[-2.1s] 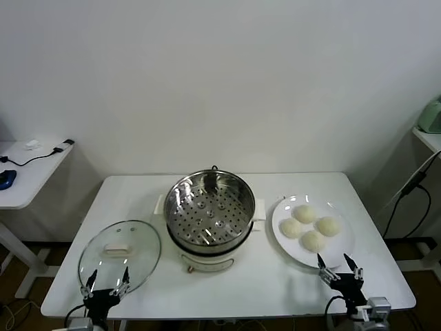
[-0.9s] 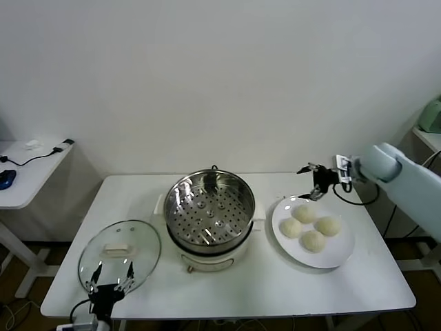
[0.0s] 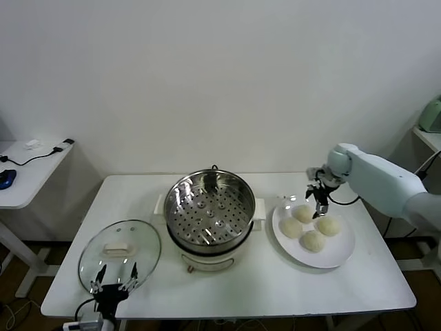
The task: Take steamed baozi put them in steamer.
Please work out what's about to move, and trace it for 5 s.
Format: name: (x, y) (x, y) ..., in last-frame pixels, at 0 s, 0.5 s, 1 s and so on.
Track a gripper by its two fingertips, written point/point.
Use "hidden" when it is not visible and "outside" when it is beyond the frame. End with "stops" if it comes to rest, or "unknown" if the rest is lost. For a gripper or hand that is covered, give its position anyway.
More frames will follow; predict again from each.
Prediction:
white baozi: (305, 214) (305, 214) (303, 212) (262, 193) (220, 173) (214, 188) (215, 192) stops
robot's right gripper: (307, 200)/(313, 220) (306, 205)/(309, 223) (304, 201)/(307, 215) (263, 156)/(271, 171) (210, 173)/(227, 183) (207, 186)/(225, 191) (205, 189)/(223, 194) (200, 184)/(224, 191) (252, 155)/(275, 171) (308, 193)/(321, 216) (300, 212)/(306, 235)

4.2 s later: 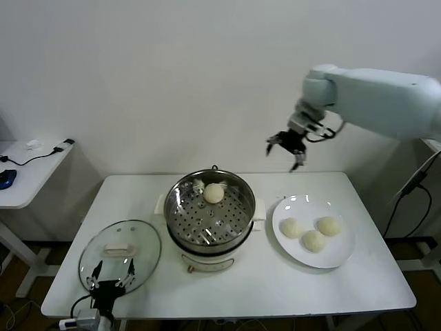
white baozi: (291, 228) (291, 228) (291, 228) (291, 228) (291, 209) (245, 170) (198, 196) (187, 208) stops
robot's right gripper: (288, 164)/(308, 184) (308, 205)/(317, 228) (297, 214)/(301, 236) (293, 220)/(296, 236) (291, 190)/(295, 207) (234, 165)/(237, 184) (199, 189)/(201, 208) (189, 200)/(191, 218) (190, 192)/(194, 216) (262, 169)/(272, 193) (316, 207)/(326, 231)

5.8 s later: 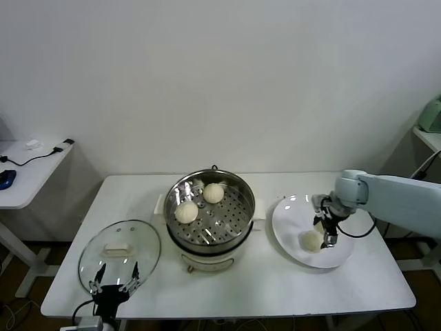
white baozi: (314, 241) (313, 239) (312, 228) (275, 222) (237, 216) (212, 220) (206, 231) stops
robot's right gripper: (316, 226)/(322, 250) (314, 231)/(320, 250) (311, 212)/(317, 229) (264, 154)/(276, 171) (212, 194)/(233, 202) (201, 220)/(221, 222) (194, 227)/(221, 229) (242, 182)/(268, 193) (322, 186)/(338, 208) (332, 206)/(341, 228) (332, 214)/(339, 235)

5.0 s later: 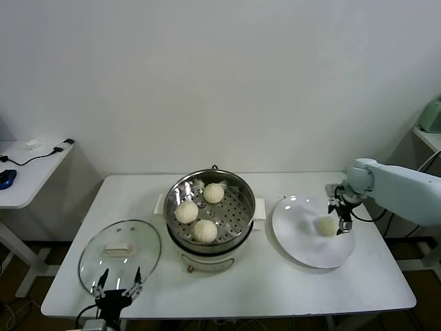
white baozi: (329, 226) (329, 226) (315, 191) (252, 177) (238, 201) (234, 210) stops
robot's left gripper: (108, 269)/(139, 267) (108, 268)/(139, 266) (113, 264)/(143, 262) (114, 261)/(144, 259) (112, 261)/(143, 259) (112, 261)/(142, 260) (110, 260)/(141, 258) (103, 257)/(135, 255) (102, 254)/(134, 250) (93, 248)/(125, 246) (83, 244)/(109, 252)
robot's right gripper: (332, 214)/(339, 235) (333, 216)/(337, 231) (312, 177)/(317, 192) (254, 171)/(257, 189) (243, 196)/(245, 214) (236, 202)/(238, 221) (241, 179)/(242, 204) (273, 125)/(259, 145) (315, 140)/(294, 152) (342, 217)/(318, 220) (352, 240)/(327, 240)

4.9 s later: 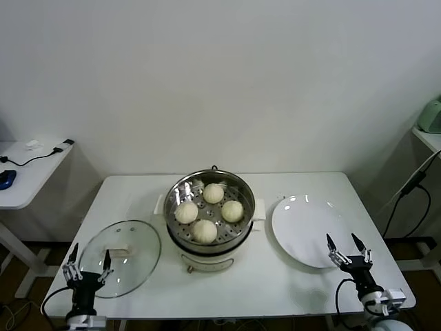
glass lid with white handle: (120, 259) (120, 259) (120, 259) (120, 259) (118, 259) (107, 242) (117, 220) (165, 208) (205, 203) (210, 207) (210, 209)
robot's left gripper: (78, 243)/(108, 249) (102, 244)/(117, 256) (104, 238)/(114, 251) (108, 236)/(114, 246) (111, 241)/(111, 242) (92, 229)/(93, 230) (91, 195)/(92, 196) (149, 182)/(150, 184) (196, 177)/(197, 179) (206, 184)/(206, 185) (201, 185)/(201, 187)
robot's right gripper: (352, 237)/(326, 237) (353, 245)/(327, 244) (348, 246)/(322, 244) (344, 245)/(318, 243) (341, 243)/(315, 241) (342, 240)/(316, 239) (341, 239)/(315, 238) (343, 241)/(316, 241) (350, 244)/(322, 243) (354, 242)/(327, 240) (354, 242)/(326, 239)

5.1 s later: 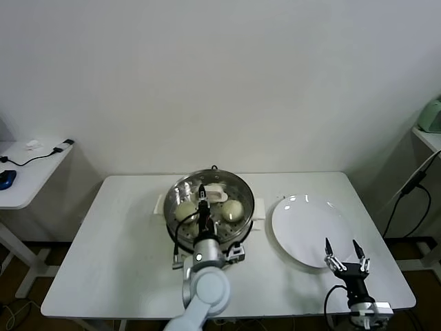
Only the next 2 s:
robot's left gripper: (201, 185)/(201, 187) (205, 181)/(209, 193) (177, 173)/(200, 191) (113, 202)/(144, 207) (109, 232)/(138, 232)

